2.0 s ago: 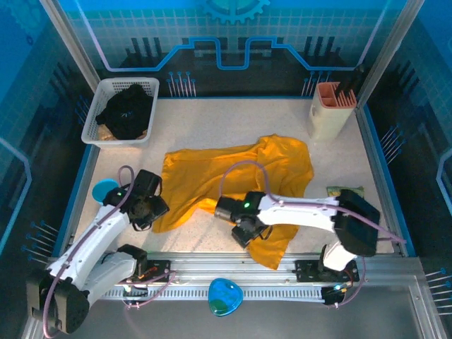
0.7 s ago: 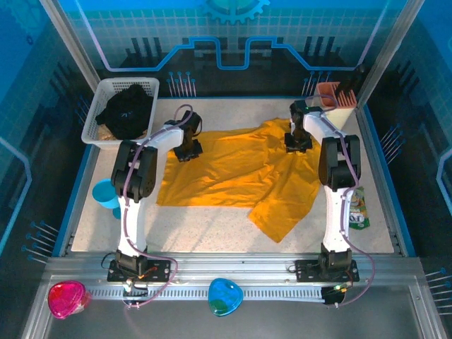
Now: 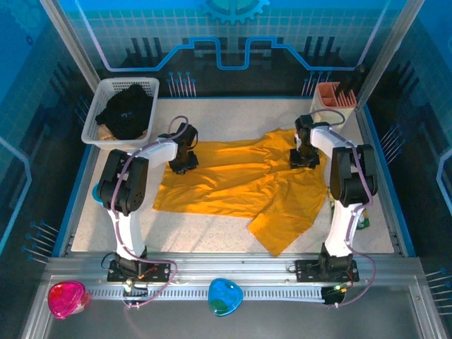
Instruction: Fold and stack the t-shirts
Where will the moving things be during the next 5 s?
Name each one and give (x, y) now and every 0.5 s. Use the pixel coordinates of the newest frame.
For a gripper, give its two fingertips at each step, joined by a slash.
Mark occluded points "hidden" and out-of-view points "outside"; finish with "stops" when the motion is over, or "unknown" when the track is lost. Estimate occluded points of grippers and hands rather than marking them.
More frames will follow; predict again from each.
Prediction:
orange t-shirt: (251, 184) (251, 184) (251, 184) (251, 186) (251, 188) (251, 189) (251, 189) (251, 189) (248, 193) (246, 195) (245, 196)
robot's left gripper: (184, 170)/(190, 168) (182, 152)/(191, 149) (186, 164)/(198, 160) (190, 174)/(202, 170) (189, 176)/(201, 172) (186, 177)/(198, 174) (181, 180)/(193, 177) stops
robot's right gripper: (295, 169)/(304, 169) (287, 133)/(297, 132) (271, 137)/(281, 134) (272, 148)/(272, 148) (271, 180)/(276, 179) (273, 169)/(285, 168) (270, 149)/(280, 146) (278, 150)/(278, 150) (289, 167)/(289, 167) (286, 197)/(296, 198) (291, 179)/(300, 181)

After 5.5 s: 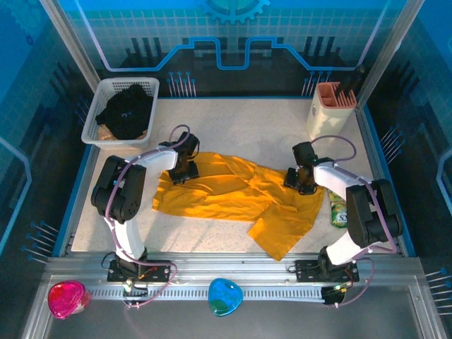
orange t-shirt: (244, 197) (244, 197) (247, 194) (251, 187) (253, 182) (253, 182) (252, 181) stops
robot's left gripper: (181, 180)/(192, 177) (181, 180)/(192, 177) (181, 180)/(192, 177) (182, 180)/(193, 176) (183, 180)/(194, 177) (182, 179)/(193, 176) (182, 180)/(193, 177) (183, 182)/(194, 180) (182, 180)/(194, 177) (174, 174)/(187, 170) (177, 179)/(189, 175)
robot's right gripper: (288, 184)/(297, 187) (289, 184)/(295, 186) (291, 183)/(292, 183) (289, 95)/(290, 95) (287, 110)/(287, 110) (283, 102)/(286, 102) (259, 123)/(260, 123) (250, 122)/(250, 122) (254, 123)/(254, 123) (290, 150)/(291, 151) (299, 163)/(299, 163)

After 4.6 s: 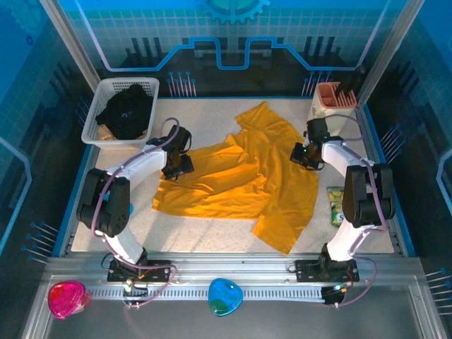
robot's left gripper: (174, 174)/(187, 170) (177, 180)/(190, 176) (180, 180)/(193, 176) (173, 165)/(191, 160) (169, 154)/(179, 151) (165, 168)/(173, 165) (164, 165)/(173, 162) (166, 165)/(171, 163) (168, 164)/(169, 164) (169, 132)/(170, 132) (162, 113)/(175, 111)
robot's right gripper: (295, 159)/(295, 160) (301, 164)/(301, 164) (312, 168)/(312, 168) (316, 169)/(316, 169) (313, 165)/(313, 166) (312, 163)/(312, 164) (311, 163)/(311, 163) (311, 163)/(311, 163) (311, 163)/(311, 164) (311, 163)/(311, 164) (306, 165)/(306, 165)

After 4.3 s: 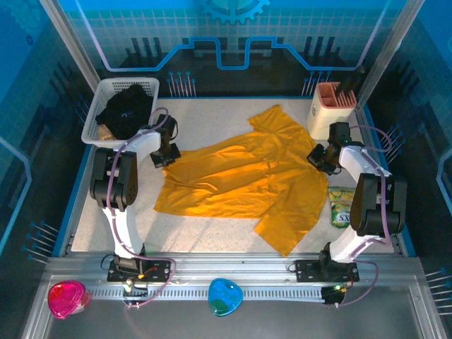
orange t-shirt: (255, 179) (250, 176) (245, 173) (244, 172) (244, 171) (244, 170) (244, 169) (244, 169) (246, 172) (247, 177) (248, 178)
robot's left gripper: (168, 163)/(169, 163) (169, 102)/(172, 101) (158, 119)/(172, 116) (169, 165)/(181, 163) (170, 176)/(182, 174) (169, 181)/(181, 178) (167, 174)/(180, 170) (175, 163)/(188, 160) (177, 168)/(188, 164) (177, 177)/(188, 172) (168, 170)/(182, 164)
robot's right gripper: (311, 163)/(311, 164) (308, 165)/(308, 165) (293, 153)/(293, 153) (267, 139)/(267, 139) (262, 134)/(262, 135) (268, 129)/(268, 129) (268, 133)/(271, 134) (283, 144)/(284, 144) (294, 163)/(295, 163) (299, 170)/(300, 170) (307, 167)/(307, 167)

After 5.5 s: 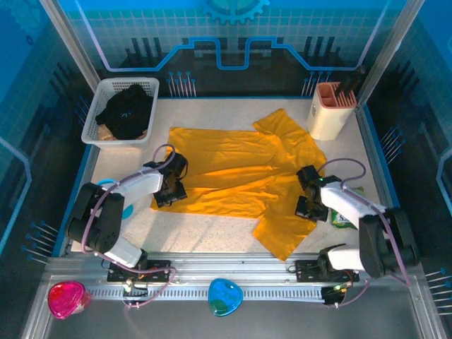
orange t-shirt: (248, 178) (248, 171) (248, 169) (247, 167) (247, 167) (247, 172) stops
robot's left gripper: (166, 202)/(179, 197) (168, 189)/(181, 184) (167, 186)/(180, 181) (178, 148)/(193, 143) (188, 154)/(200, 150) (183, 167)/(195, 163) (179, 152)/(194, 148) (166, 140)/(176, 138) (164, 138)/(175, 138) (167, 139)/(177, 139) (174, 140)/(174, 140)
robot's right gripper: (308, 217)/(308, 217) (303, 196)/(303, 196) (307, 187)/(307, 187) (292, 153)/(292, 153) (284, 146)/(284, 146) (291, 160)/(291, 160) (294, 162)/(295, 162) (298, 165)/(298, 165) (298, 165)/(299, 165) (298, 168)/(298, 168) (292, 143)/(299, 144)

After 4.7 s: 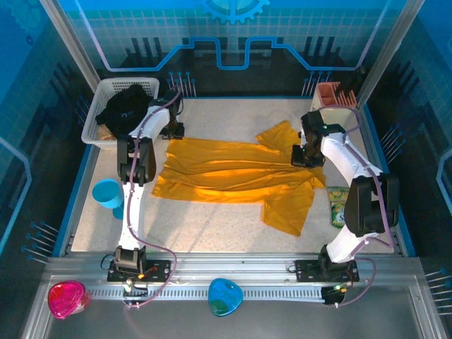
robot's right gripper: (298, 165)/(298, 165) (284, 134)/(293, 134) (283, 141)/(284, 141) (282, 156)/(288, 157) (281, 136)/(283, 136) (270, 150)/(270, 150) (266, 140)/(271, 140) (271, 129)/(278, 129) (268, 132)/(276, 131) (269, 133)/(274, 132) (269, 134)/(271, 134)

